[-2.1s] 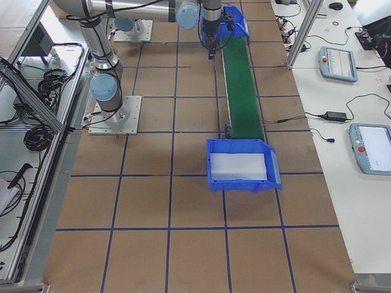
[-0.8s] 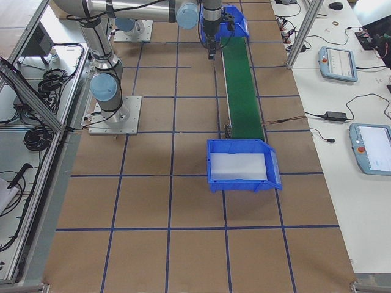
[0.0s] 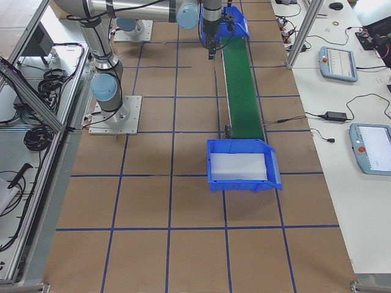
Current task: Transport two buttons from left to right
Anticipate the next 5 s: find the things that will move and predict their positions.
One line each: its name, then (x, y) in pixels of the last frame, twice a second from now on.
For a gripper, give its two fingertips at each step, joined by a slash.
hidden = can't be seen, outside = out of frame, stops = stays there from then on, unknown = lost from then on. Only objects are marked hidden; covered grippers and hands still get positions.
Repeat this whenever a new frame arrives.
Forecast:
robot's left gripper: outside/(229, 6) (232, 5)/(232, 13) (229, 10)/(230, 18) (225, 14)/(226, 22) (225, 16)/(226, 24) (225, 20)/(226, 28) (225, 24)/(225, 27) (227, 18)/(227, 21) (230, 12)/(230, 14) (229, 22)/(229, 24) (232, 30)/(232, 32)

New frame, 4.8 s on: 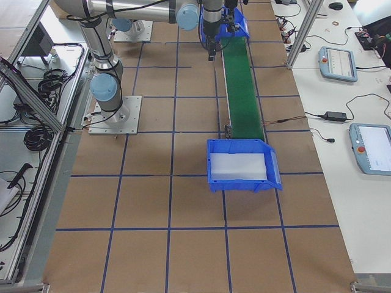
yellow push button: (232, 27) (233, 35) (233, 39) (233, 43) (233, 45) (233, 47) (233, 48) (233, 49) (234, 50) stops
robot's left gripper: (230, 27)/(230, 29) (232, 33)/(232, 35) (231, 36)/(231, 38) (230, 37)/(231, 40) (231, 34)/(232, 39) (230, 21)/(230, 28) (226, 9)/(225, 16) (225, 5)/(222, 12) (223, 6)/(219, 13) (221, 10)/(217, 15) (220, 15)/(216, 20)

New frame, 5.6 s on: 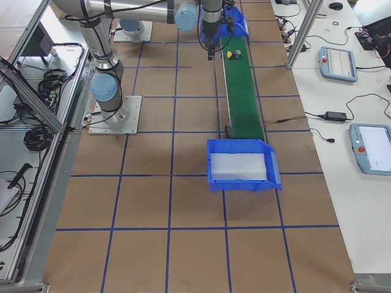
yellow push button: (234, 55) (235, 56) (235, 58) (235, 59) (235, 60) (235, 61) (236, 63) (236, 63) (237, 64) (238, 76) (239, 97)
robot's left gripper: (217, 22)/(213, 27) (217, 25)/(214, 29) (218, 26)/(216, 28) (221, 15)/(220, 18) (222, 10)/(222, 12) (226, 20)/(226, 23) (224, 28)/(225, 31) (225, 34)/(226, 37) (229, 34)/(230, 37) (228, 34)/(229, 38) (228, 23)/(229, 30)
robot's right gripper: (207, 48)/(209, 60) (210, 46)/(214, 58) (228, 40)/(233, 50) (234, 40)/(238, 52) (235, 45)/(238, 57) (235, 51)/(238, 62) (236, 54)/(239, 65) (236, 58)/(239, 68) (236, 61)/(238, 69) (241, 60)/(243, 64) (245, 66)/(246, 71)

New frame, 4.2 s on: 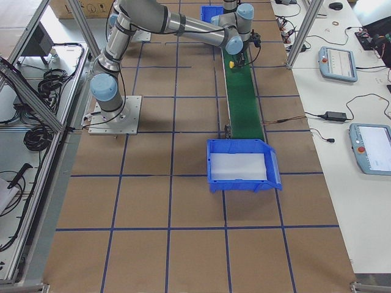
yellow push button: (237, 64) (238, 85) (239, 107) (241, 128) (241, 146) (241, 163) (239, 166) stops
red push button: hidden hidden hidden (232, 45) (232, 46) (233, 47) (233, 49) (233, 50) (233, 51) stops
robot's left gripper: (229, 34)/(230, 37) (228, 30)/(230, 36) (224, 13)/(225, 21) outside outside stops
robot's right gripper: (238, 62)/(239, 67) (244, 60)/(245, 65) (244, 82)/(246, 88) (242, 123)/(245, 130) (244, 150)/(247, 157) (242, 160)/(245, 168) (240, 163)/(243, 170) (240, 164)/(243, 171) (239, 159)/(245, 175) (241, 152)/(247, 169) (235, 127)/(242, 144)

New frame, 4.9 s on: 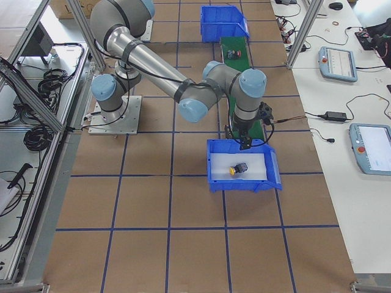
red push button: (234, 54) hidden hidden hidden (235, 61) (235, 62) (236, 64) (236, 65) (236, 67) (237, 69) (237, 70)
robot's right gripper: (236, 131)/(242, 149) (237, 97)/(243, 113) (232, 82)/(237, 96) (229, 70)/(233, 82) (229, 58)/(233, 69) (233, 46)/(239, 56) (235, 45)/(240, 56) (236, 53)/(241, 64) (237, 58)/(241, 69) (236, 61)/(240, 72) (234, 65)/(237, 74)

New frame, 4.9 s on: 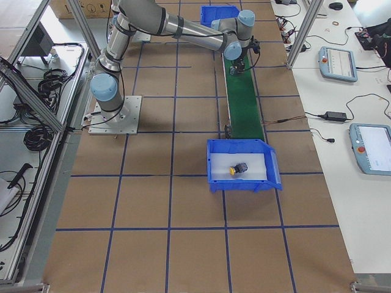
red push button: (237, 70) (238, 71) (239, 72) (244, 106) (250, 140) (251, 151) (251, 156) (252, 160) stops
robot's right gripper: (235, 64)/(238, 74) (236, 67)/(237, 71) (238, 71)/(239, 76) (243, 106)/(245, 112) (249, 140)/(251, 146) (250, 154)/(252, 160) (248, 158)/(250, 164) (247, 162)/(249, 168) (249, 159)/(254, 172) (250, 147)/(257, 164) (240, 112)/(246, 130)

